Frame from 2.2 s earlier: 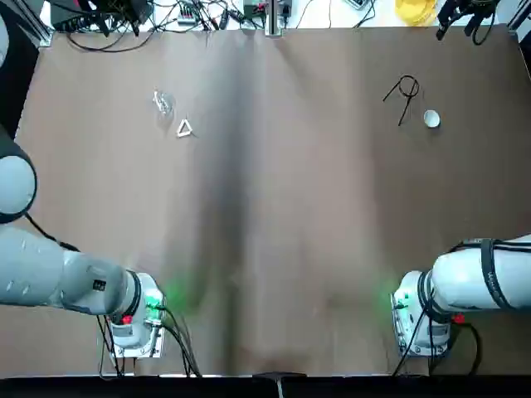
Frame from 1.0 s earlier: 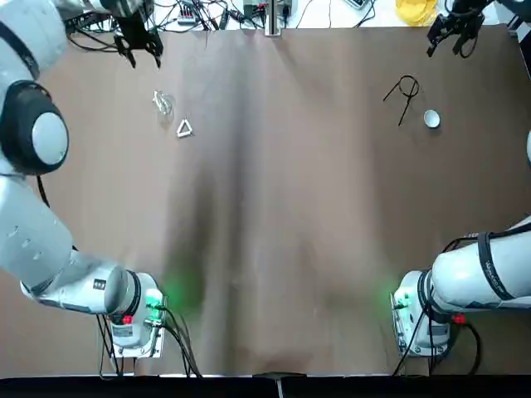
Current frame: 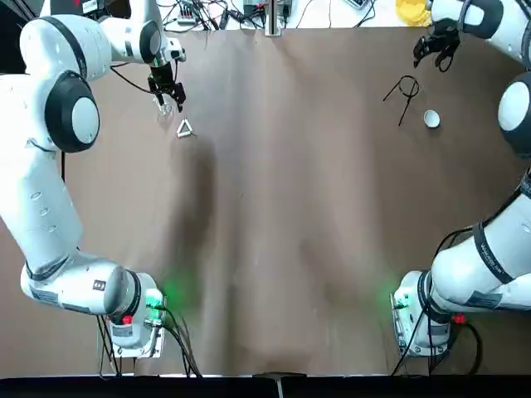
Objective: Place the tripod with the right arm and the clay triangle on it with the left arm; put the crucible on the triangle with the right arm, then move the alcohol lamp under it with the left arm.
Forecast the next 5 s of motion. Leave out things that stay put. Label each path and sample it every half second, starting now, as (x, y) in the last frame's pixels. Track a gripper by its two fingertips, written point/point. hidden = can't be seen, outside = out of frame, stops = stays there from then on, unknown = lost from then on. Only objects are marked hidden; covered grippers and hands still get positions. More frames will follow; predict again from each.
black wire tripod: (404, 95) (404, 95) (404, 95) (404, 95) (404, 95) (402, 95) (402, 92) (374, 89) (335, 93) (304, 102) (272, 111)
white clay triangle: (185, 129) (185, 129) (185, 129) (185, 129) (185, 129) (185, 129) (184, 127) (177, 117) (177, 102) (187, 87) (198, 72)
left gripper: (163, 108)/(181, 112) (167, 115)/(183, 122) (171, 120)/(184, 126) (173, 122)/(184, 127) (175, 124)/(184, 129) (179, 126)/(183, 129) (179, 124)/(182, 126) (174, 112)/(177, 114) (175, 97)/(179, 98) (184, 83)/(188, 82) (193, 70)/(197, 67)
right gripper: (415, 67)/(436, 66) (411, 79)/(430, 78) (410, 86)/(424, 86) (411, 90)/(420, 89) (412, 90)/(417, 90) (412, 90)/(416, 90) (412, 87)/(416, 87) (384, 84)/(387, 84) (345, 88)/(348, 88) (312, 97)/(315, 97) (280, 107)/(283, 107)

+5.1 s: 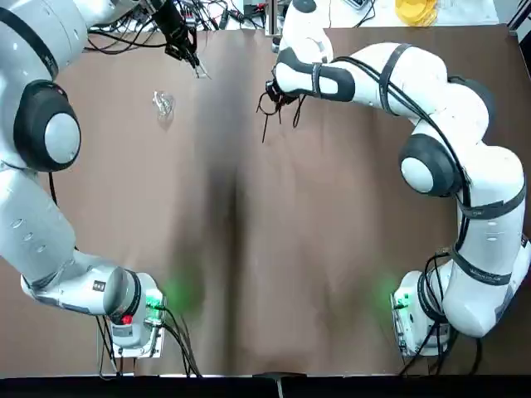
white clay triangle: (199, 70) (206, 77) (213, 84) (220, 87) (227, 81) (235, 78) (245, 76) (256, 77) (272, 86) (275, 94) (272, 103)
left gripper: (194, 68)/(198, 65) (201, 74)/(205, 71) (208, 80)/(212, 77) (214, 84)/(219, 81) (221, 78)/(225, 75) (228, 75)/(232, 71) (239, 73)/(243, 69) (250, 74)/(254, 70) (266, 84)/(271, 81) (269, 91)/(273, 88) (266, 100)/(270, 96)
right gripper: (275, 108)/(279, 108) (275, 109)/(279, 109) (275, 110)/(279, 110) (275, 111)/(279, 111) (273, 112)/(279, 113) (270, 108)/(282, 113) (281, 91)/(297, 100) (320, 64)/(338, 71) (377, 62)/(395, 65) (414, 76)/(429, 76) (428, 90)/(440, 89)

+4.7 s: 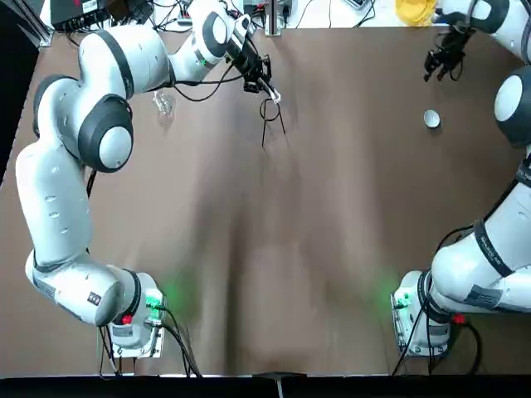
white clay triangle: (275, 96) (271, 105) (270, 108) stops
small white crucible: (431, 119) (431, 119) (431, 119) (431, 119) (431, 119) (426, 115) (420, 111) (406, 105) (365, 89) (318, 82) (276, 86)
left gripper: (270, 94)/(273, 90) (265, 102)/(269, 99) (262, 104)/(266, 101) (261, 106)/(268, 101) (259, 108)/(269, 100) (231, 93)/(245, 86) (192, 72)/(211, 67) (157, 56)/(179, 53) (132, 56)/(152, 57) (128, 69)/(139, 71) (132, 76)/(136, 78)
right gripper: (426, 81)/(439, 80) (429, 94)/(441, 93) (434, 108)/(444, 107) (433, 112)/(441, 112) (432, 116)/(438, 116) (428, 114)/(433, 114) (422, 110)/(426, 109) (409, 103)/(413, 102) (369, 87)/(373, 87) (323, 81)/(327, 81) (282, 86)/(285, 88)

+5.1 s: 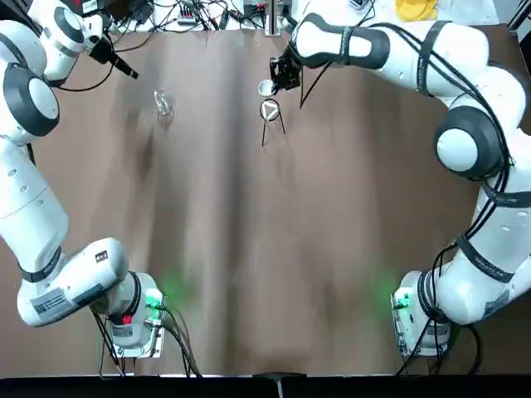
small white crucible: (267, 89) (268, 96) (268, 101) stops
clear glass alcohol lamp: (163, 104) (163, 104) (163, 104) (163, 104) (163, 104) (163, 104) (163, 104) (169, 99) (187, 98) (216, 108) (241, 113)
left gripper: (133, 75)/(137, 78) (140, 78)/(138, 65) (144, 89)/(142, 70) (147, 102)/(146, 81) (153, 108)/(151, 88) (158, 113)/(154, 91) (165, 114)/(159, 93) (175, 110)/(169, 89) (192, 111)/(189, 89) (219, 122)/(220, 100) (245, 128)/(246, 105)
right gripper: (273, 90)/(276, 91) (273, 98)/(276, 99) (273, 102)/(276, 103) (273, 106)/(276, 106) (273, 106)/(277, 106) (272, 103)/(278, 105) (274, 98)/(281, 102) (279, 92)/(285, 97) (302, 80)/(309, 84) (352, 58)/(360, 61) (397, 41)/(408, 41)

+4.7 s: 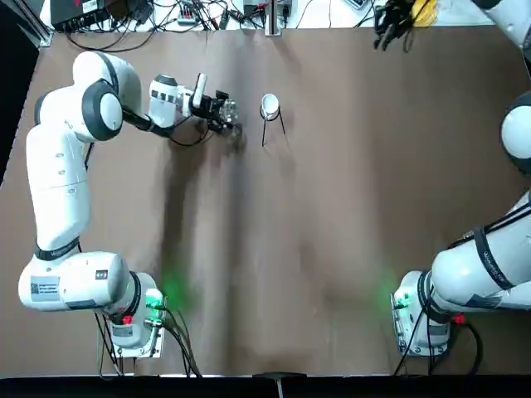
clear glass alcohol lamp: (229, 112) (252, 114) (255, 119) (256, 123) (256, 120) (255, 118) (254, 117) (256, 116) (260, 118) (264, 121) (268, 124)
left gripper: (232, 127)/(235, 104) (256, 128)/(257, 106) (259, 132)/(259, 111) (260, 136)/(261, 113) (256, 132)/(257, 107) (250, 127)/(251, 102) (242, 124)/(244, 101) (247, 121)/(248, 106) (251, 124)/(252, 110) (255, 127)/(256, 113) (260, 129)/(261, 115)
right gripper: (375, 48)/(384, 50) (416, 34)/(429, 34) (431, 26)/(448, 26) (440, 21)/(461, 22) (441, 18)/(464, 18) (442, 15)/(468, 15) (446, 17)/(473, 17) stops

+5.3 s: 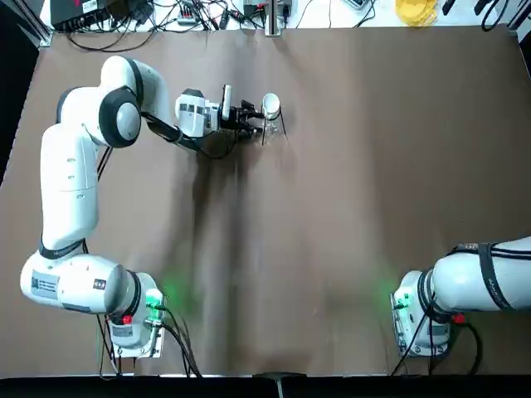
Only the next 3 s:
left gripper: (263, 130)/(264, 116) (256, 129)/(257, 107) (239, 106)/(242, 88) (219, 71)/(223, 64) (198, 36)/(204, 40) (176, 38)/(180, 36) (153, 39)/(157, 32)

